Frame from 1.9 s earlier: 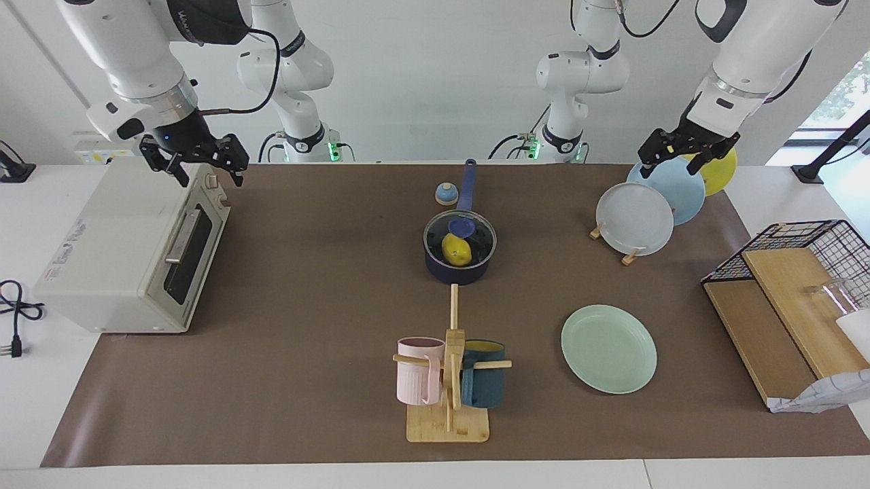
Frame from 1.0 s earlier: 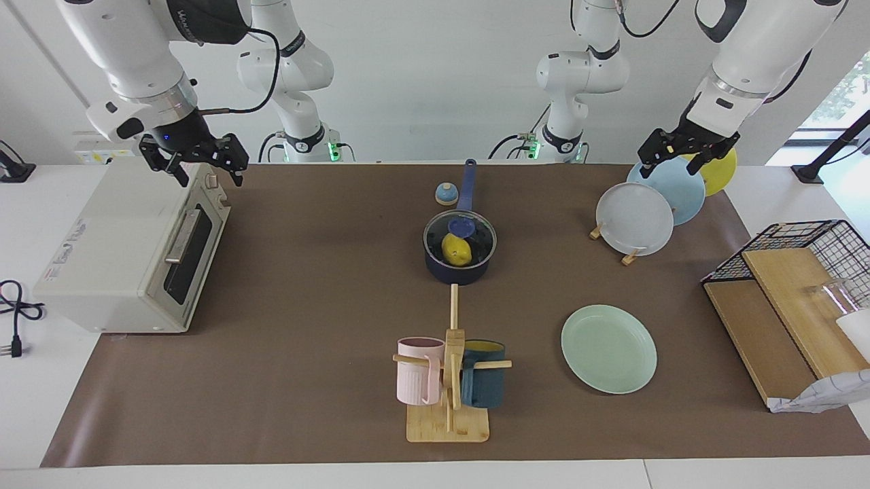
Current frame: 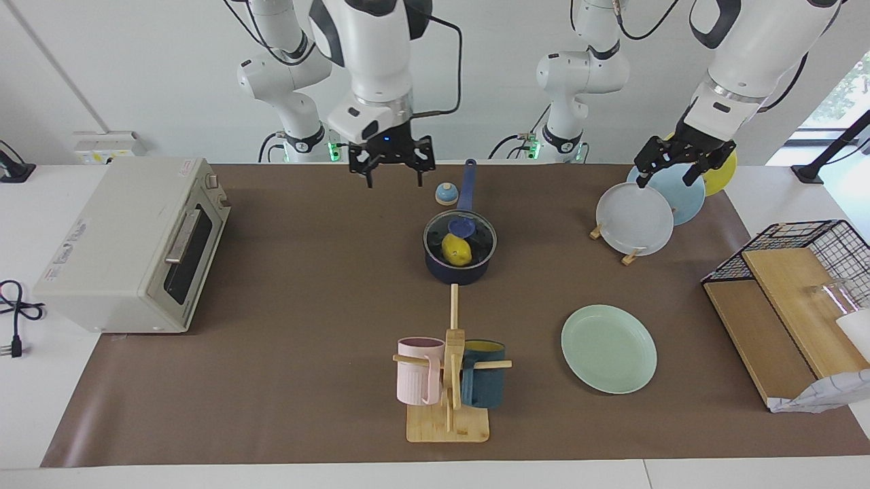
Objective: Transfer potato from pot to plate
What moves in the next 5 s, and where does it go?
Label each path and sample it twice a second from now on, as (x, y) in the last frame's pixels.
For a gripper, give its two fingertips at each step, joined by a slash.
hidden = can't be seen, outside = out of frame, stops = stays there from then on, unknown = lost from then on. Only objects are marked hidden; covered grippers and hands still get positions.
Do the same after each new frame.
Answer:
glass lid with blue knob: (459, 239) (459, 239) (459, 239) (459, 239) (459, 239) (459, 239) (459, 239) (452, 243) (381, 277) (332, 290) (307, 292)
robot's left gripper: (644, 185)/(687, 182) (641, 190)/(683, 187) (641, 190)/(683, 186) (639, 190)/(681, 187) (639, 191)/(681, 188) (634, 190)/(676, 187) (629, 187)/(671, 184) (629, 186)/(671, 183) (582, 186)/(624, 182) (472, 220)/(509, 212) (444, 241)/(480, 234)
robot's right gripper: (373, 185)/(418, 184) (426, 211)/(468, 210) (436, 222)/(476, 220) (444, 225)/(482, 222) (444, 231)/(482, 227) (447, 234)/(477, 231) (449, 235)/(475, 232) (441, 237)/(468, 235) (371, 271)/(400, 265) (314, 284)/(342, 277) (290, 291)/(318, 285)

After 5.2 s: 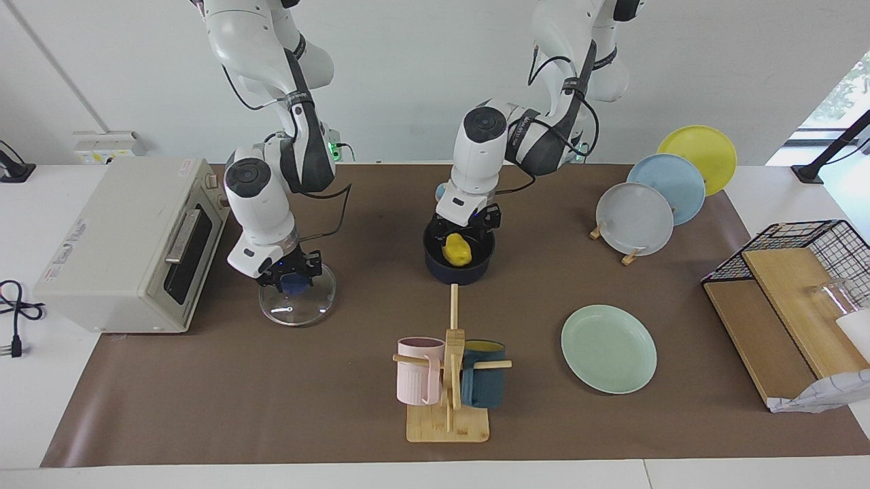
yellow potato: (457, 250) (457, 250) (458, 251) (458, 251) (459, 251) (465, 241) (524, 239) (582, 282) (610, 331) (614, 341) (614, 340)
robot's left gripper: (444, 244)/(480, 237) (446, 249)/(481, 243) (444, 254)/(478, 247) (443, 254)/(472, 248) (447, 254)/(467, 250) (450, 248)/(470, 244) (506, 232)/(529, 227) (607, 284)/(630, 282) (604, 338)/(626, 336) (608, 341)/(632, 340) (618, 325)/(659, 324)
robot's right gripper: (283, 290)/(310, 285) (280, 285)/(311, 279) (252, 250)/(297, 243) (215, 200)/(264, 196) (209, 201)/(258, 197) (204, 198)/(254, 194) (204, 195)/(253, 191) (200, 190)/(251, 187) (193, 190)/(244, 187) stops

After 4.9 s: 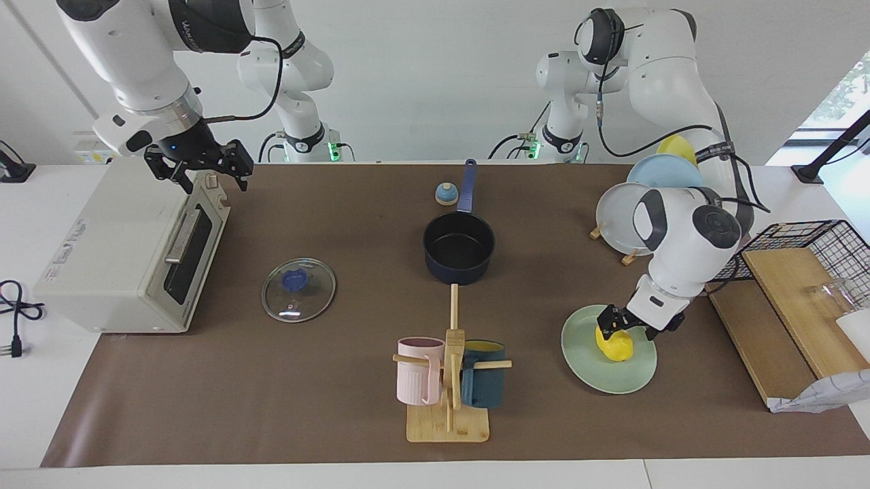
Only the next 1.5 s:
robot's left gripper: (608, 336)/(648, 336) (661, 240)/(705, 237) (657, 160)/(702, 159) (647, 174)/(690, 173)

